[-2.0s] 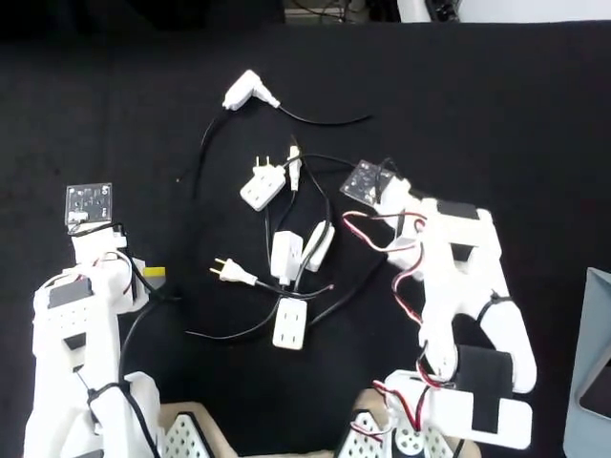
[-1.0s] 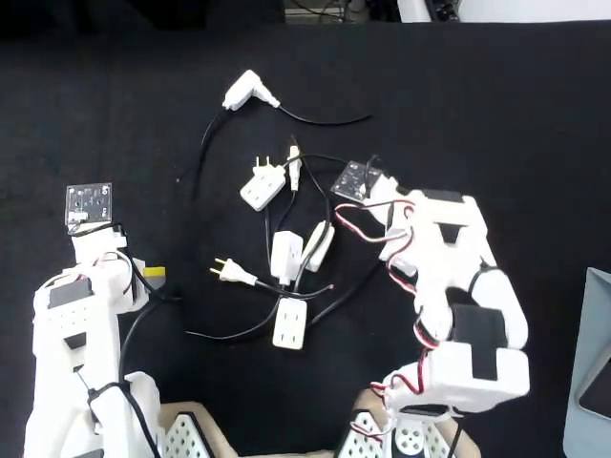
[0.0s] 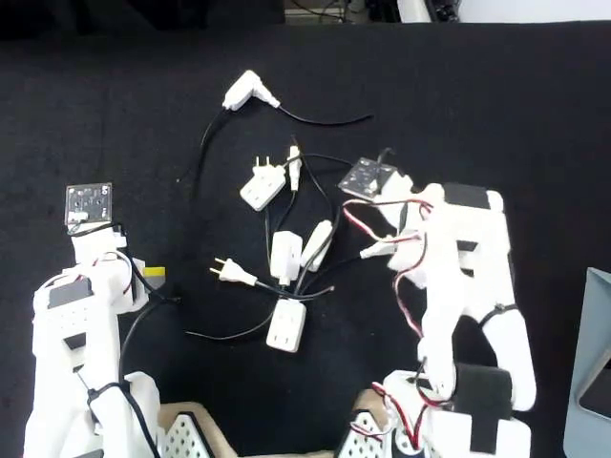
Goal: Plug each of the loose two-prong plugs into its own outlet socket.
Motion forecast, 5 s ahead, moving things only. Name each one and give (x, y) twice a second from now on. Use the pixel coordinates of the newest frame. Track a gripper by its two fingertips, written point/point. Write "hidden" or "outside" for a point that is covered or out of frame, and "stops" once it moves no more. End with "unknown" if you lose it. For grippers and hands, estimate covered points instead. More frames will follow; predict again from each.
white two-prong plug with black cord: (383, 248) (384, 248) (384, 248) (385, 258) (386, 267) hidden hidden hidden hidden hidden (370, 282)
right gripper: (391, 254)/(409, 227) (379, 259)/(392, 228) (379, 259)/(384, 237) (383, 266)/(386, 248) (396, 268)/(400, 252) (437, 239)/(449, 226) (401, 253)/(414, 244) (377, 265)/(391, 258) (373, 273)/(387, 265) (368, 281)/(382, 272) (368, 268)/(381, 260)

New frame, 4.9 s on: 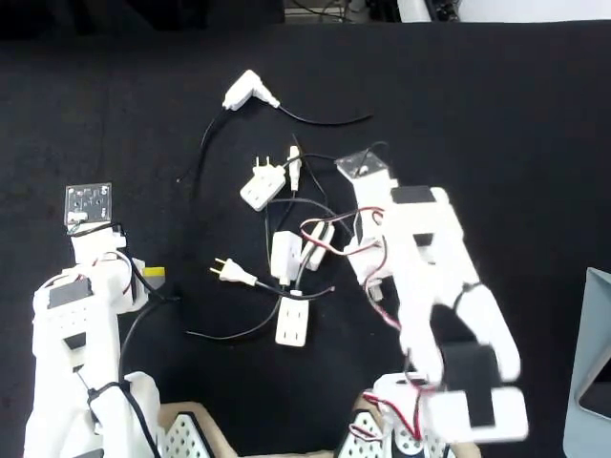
white two-prong plug with black cord: (370, 282) hidden (303, 226) (295, 247) (287, 267) (303, 266) (325, 260) (338, 255) stops
white outlet socket with black cord: (263, 187) (263, 187) (263, 187) (263, 187) (263, 187) (263, 187) (263, 187) (263, 187) (258, 185) (253, 183) (246, 197)
left gripper: (103, 274)/(165, 271) (102, 274)/(164, 270) (82, 242)/(151, 222) (141, 235)/(207, 233) (199, 228)/(264, 244) (188, 222)/(257, 234) (159, 217)/(234, 220) (194, 190)/(243, 207) (216, 180)/(253, 200) (230, 176)/(261, 196) (229, 189)/(254, 209)
right gripper: (366, 279)/(379, 270) (375, 225)/(390, 220) (297, 236)/(312, 227) (287, 251)/(298, 238) (277, 267)/(284, 250) (291, 265)/(302, 250) (312, 259)/(329, 248) (324, 252)/(344, 244) stops

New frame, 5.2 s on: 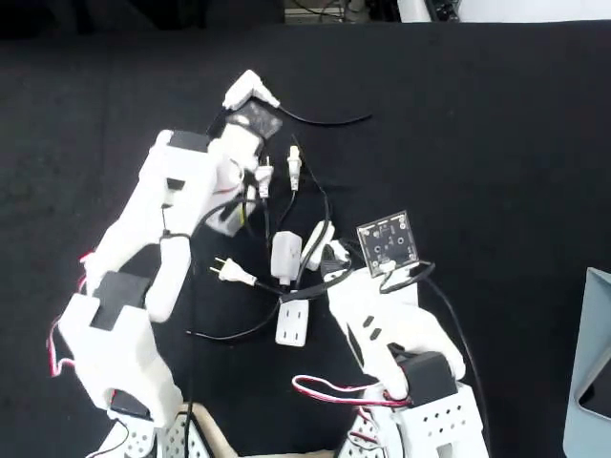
white two-prong plug with black cord: (340, 254) (340, 254) (309, 239) (290, 230) hidden hidden hidden hidden hidden hidden hidden
white outlet socket with black cord: (243, 206) (222, 233) (221, 233) (221, 233) (221, 233) (221, 233) hidden hidden hidden hidden hidden
left gripper: (224, 198)/(247, 219) (204, 221)/(228, 246) (135, 236)/(184, 246) (91, 256)/(154, 253) (87, 273)/(148, 264) stops
right gripper: (327, 251)/(347, 242) (327, 251)/(347, 242) (298, 241)/(317, 231) (266, 228)/(282, 217) (230, 218)/(245, 207) (210, 223)/(224, 212) (206, 227)/(220, 216) (207, 226)/(221, 215) (227, 204)/(240, 193) (239, 175)/(253, 165) (248, 147)/(263, 138)

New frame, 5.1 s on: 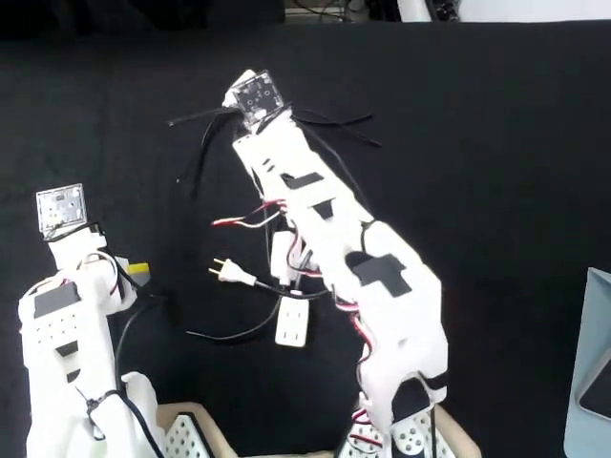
white two-prong plug with black cord: hidden hidden hidden hidden hidden hidden (366, 112) hidden hidden hidden (407, 223)
right gripper: (250, 141)/(265, 133) (247, 136)/(263, 128) (269, 164)/(298, 153) (290, 170)/(314, 167) (308, 158)/(325, 155) (338, 132)/(357, 128) (375, 150)/(396, 147) (400, 213)/(425, 206) (394, 243)/(420, 225) (389, 275)/(408, 246) (387, 299)/(400, 262)

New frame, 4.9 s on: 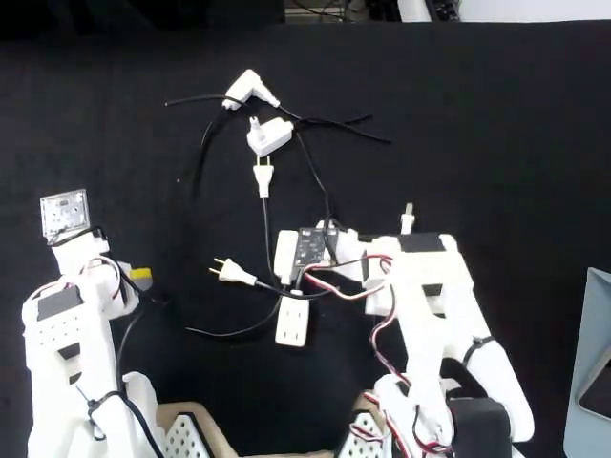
white two-prong plug with black cord: (407, 223) (407, 223) hidden hidden hidden (405, 239) hidden (407, 243) (404, 254) hidden hidden
left gripper: (91, 279)/(151, 272) (91, 279)/(151, 272) (91, 279)/(151, 272) (91, 279)/(151, 272) (91, 279)/(151, 272) (91, 279)/(151, 272) (91, 279)/(151, 272) (91, 279)/(151, 272) (91, 279)/(151, 272) (91, 279)/(151, 272) (117, 251)/(183, 245)
right gripper: (386, 301)/(398, 263) (389, 298)/(402, 263) (386, 287)/(397, 258) (381, 261)/(396, 238) (377, 230)/(401, 211) (378, 205)/(407, 186) (394, 238)/(414, 209) (402, 251)/(414, 230) (403, 263)/(412, 247) (388, 228)/(401, 216) (331, 225)/(347, 212)

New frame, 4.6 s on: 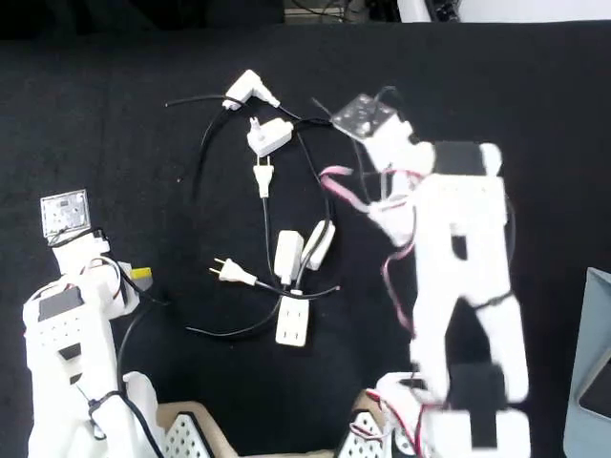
white two-prong plug with black cord: hidden hidden (259, 224) (278, 220) (298, 217) (319, 215) hidden hidden hidden hidden hidden
white outlet socket with black cord: (288, 256) hidden hidden hidden hidden (288, 256) (288, 256) (288, 256) (286, 255) (282, 254) (270, 243)
left gripper: (91, 279)/(151, 272) (124, 244)/(191, 238) (158, 210)/(231, 204) (142, 215)/(214, 213) (125, 220)/(196, 222) (118, 222)/(183, 230) (183, 224)/(233, 239) (240, 234)/(285, 248) (258, 241)/(296, 253) (265, 246)/(293, 258) (243, 243)/(272, 255)
right gripper: (385, 219)/(398, 207) (317, 227)/(334, 214) (250, 235)/(270, 220) (268, 229)/(289, 216) (285, 223)/(308, 212) (307, 220)/(329, 211) (360, 213)/(379, 208) (385, 205)/(404, 202) stops

